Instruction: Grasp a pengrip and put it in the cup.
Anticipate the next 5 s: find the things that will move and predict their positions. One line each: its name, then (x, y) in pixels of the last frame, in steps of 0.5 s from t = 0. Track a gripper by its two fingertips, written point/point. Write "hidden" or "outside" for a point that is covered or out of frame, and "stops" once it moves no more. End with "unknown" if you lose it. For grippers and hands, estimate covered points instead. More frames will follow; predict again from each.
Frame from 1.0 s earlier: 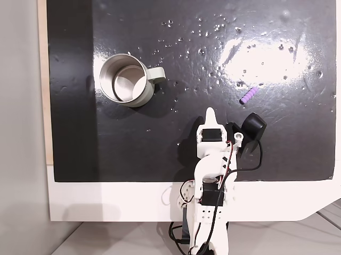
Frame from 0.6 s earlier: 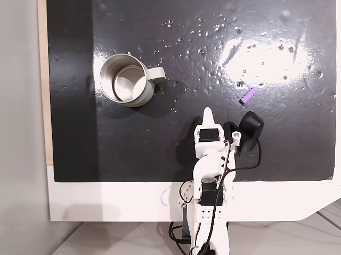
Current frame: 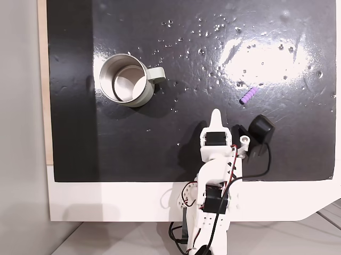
gripper: (219, 111)/(219, 111) (241, 115)/(241, 115) (253, 112)/(253, 112) (263, 105)/(263, 105) (273, 96)/(267, 84) (266, 100)/(258, 86) (257, 100)/(248, 85) (255, 100)/(248, 90) (256, 99)/(255, 98) (260, 91)/(259, 90) (231, 87)/(231, 87)

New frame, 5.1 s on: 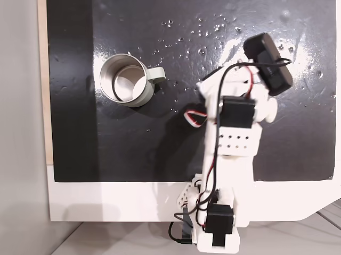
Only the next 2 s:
gripper: (221, 87)/(221, 86) (178, 67)/(178, 67) (134, 65)/(133, 64) (124, 71)/(121, 67) (129, 68)/(109, 45)

